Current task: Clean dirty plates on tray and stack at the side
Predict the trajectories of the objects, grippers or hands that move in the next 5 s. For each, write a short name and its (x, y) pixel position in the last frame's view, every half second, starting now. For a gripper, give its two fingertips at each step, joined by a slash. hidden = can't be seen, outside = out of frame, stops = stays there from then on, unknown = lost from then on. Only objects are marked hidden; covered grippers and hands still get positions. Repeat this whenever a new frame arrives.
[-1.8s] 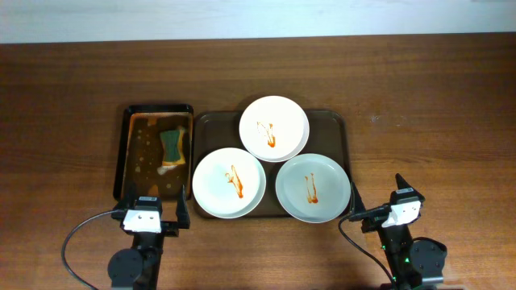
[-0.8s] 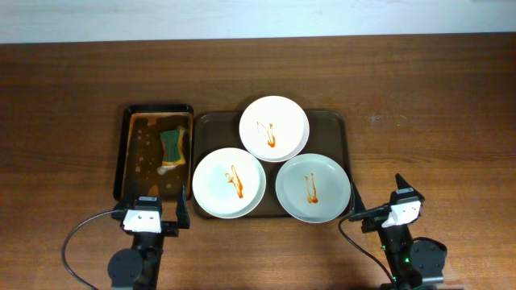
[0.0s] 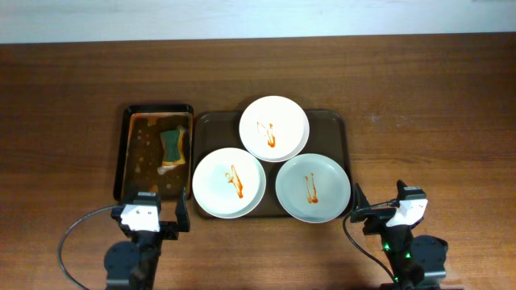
green and yellow sponge: (172, 147) (172, 147) (172, 147) (172, 147) (172, 147) hidden (160, 98) (157, 97) (161, 116) (172, 139) (185, 150)
robot's left gripper: (139, 186)/(183, 189) (138, 166)/(182, 168) (142, 146)/(184, 146) (163, 147)/(185, 146) (172, 153)/(172, 153) (168, 152)/(168, 152) (159, 113)/(159, 113) (151, 108)/(151, 108) (153, 122)/(153, 122) (171, 151)/(171, 151) (182, 155)/(182, 155)
robot's right gripper: (358, 185)/(397, 183) (358, 173)/(398, 175) (337, 164)/(370, 166) (327, 167)/(358, 166) (327, 167)/(358, 166) (313, 171)/(342, 167) (297, 174)/(324, 167) (297, 174)/(325, 168) (296, 174)/(320, 170) (261, 184)/(278, 182) (259, 191)/(268, 191)

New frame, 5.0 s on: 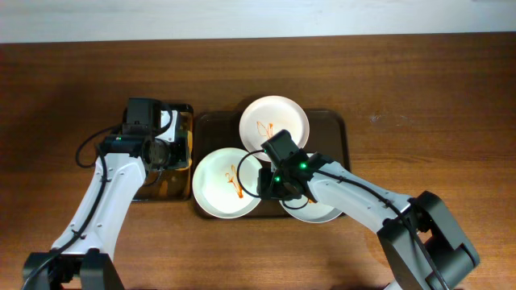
green and yellow sponge: (185, 150) (203, 158) (220, 167) (232, 172) (239, 178) (239, 180) (224, 169) (193, 166) (170, 160) (170, 165) (174, 155)
cream white plate: (229, 183) (229, 183) (229, 183) (230, 182) (230, 182) (230, 181) (229, 182) (230, 183) (247, 157) (245, 146) (319, 123)
robot's left gripper: (182, 155)/(182, 155) (196, 159)/(196, 159) (221, 173)/(221, 173) (230, 178)/(230, 178) (240, 182)/(240, 182) (245, 190)/(245, 190) (224, 181)/(224, 181) (190, 173)/(190, 173) (169, 173)/(169, 173) (170, 172)/(170, 172) (168, 162)/(168, 162)
robot's right gripper: (259, 191)/(268, 191) (260, 190)/(267, 191) (262, 193)/(265, 194) (263, 193)/(263, 193) (263, 193)/(263, 193) (263, 193)/(263, 193) (263, 196)/(263, 196) (262, 181)/(262, 181) (290, 144)/(291, 144) (278, 139)/(278, 139) (340, 117)/(341, 117)

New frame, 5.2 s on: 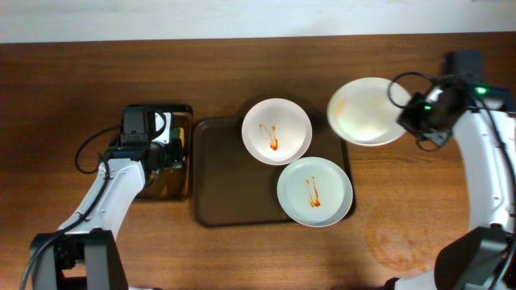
green and yellow sponge: (177, 147) (177, 149) (197, 139) (207, 137) (223, 147) (248, 164) (225, 162) (183, 140) (170, 149) stops
cream white plate: (368, 111) (389, 147) stops
pale pink plate: (277, 131) (277, 131) (277, 131) (267, 136) (245, 156) (240, 161) (240, 160) (262, 133) (292, 124) (367, 116) (388, 145)
robot's left gripper: (174, 152)/(174, 152) (175, 154)/(175, 154) (182, 139)/(182, 139) (204, 142)/(204, 142) (218, 146)/(218, 146) (254, 170)/(254, 170) (218, 164)/(218, 164) (176, 143)/(176, 143) (170, 153)/(170, 153) stops
robot's right gripper: (407, 127)/(407, 127) (421, 161)/(426, 166) (340, 122)/(358, 124) (307, 137)/(316, 138) (274, 156)/(274, 156) (274, 157)/(274, 157) (275, 158)/(275, 158) (292, 131)/(292, 131) (303, 108)/(303, 108) (392, 112)/(392, 112) (404, 144)/(418, 153)

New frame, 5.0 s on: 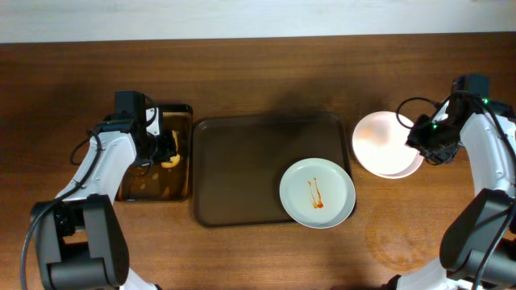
green and yellow sponge: (170, 149) (170, 149) (171, 151) (172, 151) (207, 151) (250, 152) (280, 159) (289, 173) (243, 153) (198, 144) (171, 140)
pale blue plate: (318, 193) (318, 193) (318, 193) (308, 191) (284, 173) (273, 166) (274, 166) (275, 165) (283, 164) (305, 161) (318, 159)
robot's left gripper: (170, 153)/(170, 153) (170, 154)/(170, 154) (171, 155)/(171, 155) (171, 155)/(171, 155) (191, 153)/(191, 153) (258, 155)/(258, 155) (289, 171)/(289, 171) (287, 178)/(287, 178) (245, 152)/(245, 152) (171, 144)/(171, 144) (170, 146)/(170, 146)
robot's right gripper: (404, 144)/(418, 153) (359, 177)/(390, 193) (339, 198)/(360, 202) (341, 209)/(343, 210) (310, 169)/(310, 169) (308, 173)/(308, 174) (308, 174)/(308, 174) (308, 174)/(309, 174) (309, 175)/(309, 175) (334, 163)/(334, 163) (363, 161)/(363, 161)

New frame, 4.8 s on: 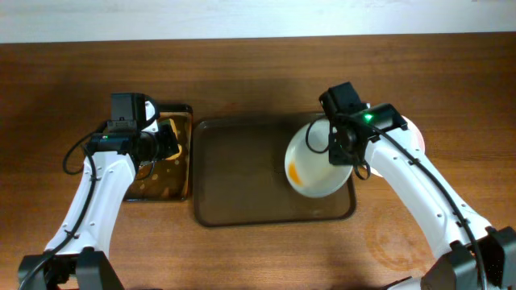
pale blue plate: (318, 159) hidden hidden (389, 139) (394, 142) (389, 144) stops
robot's left gripper: (170, 144)/(170, 144) (169, 146)/(169, 146) (169, 150)/(169, 150) (168, 151)/(168, 151) (167, 145)/(167, 145) (152, 143)/(178, 145) (154, 174)/(193, 176) (140, 176)/(185, 182) stops
robot's right gripper: (355, 151)/(355, 151) (364, 147)/(364, 147) (357, 120)/(357, 120) (439, 149)/(439, 149) (418, 143)/(428, 149) (372, 140)/(388, 144) (359, 146)/(399, 149) (370, 185)/(413, 186) (374, 172)/(419, 170) (360, 179)/(402, 175) (358, 182)/(401, 177)

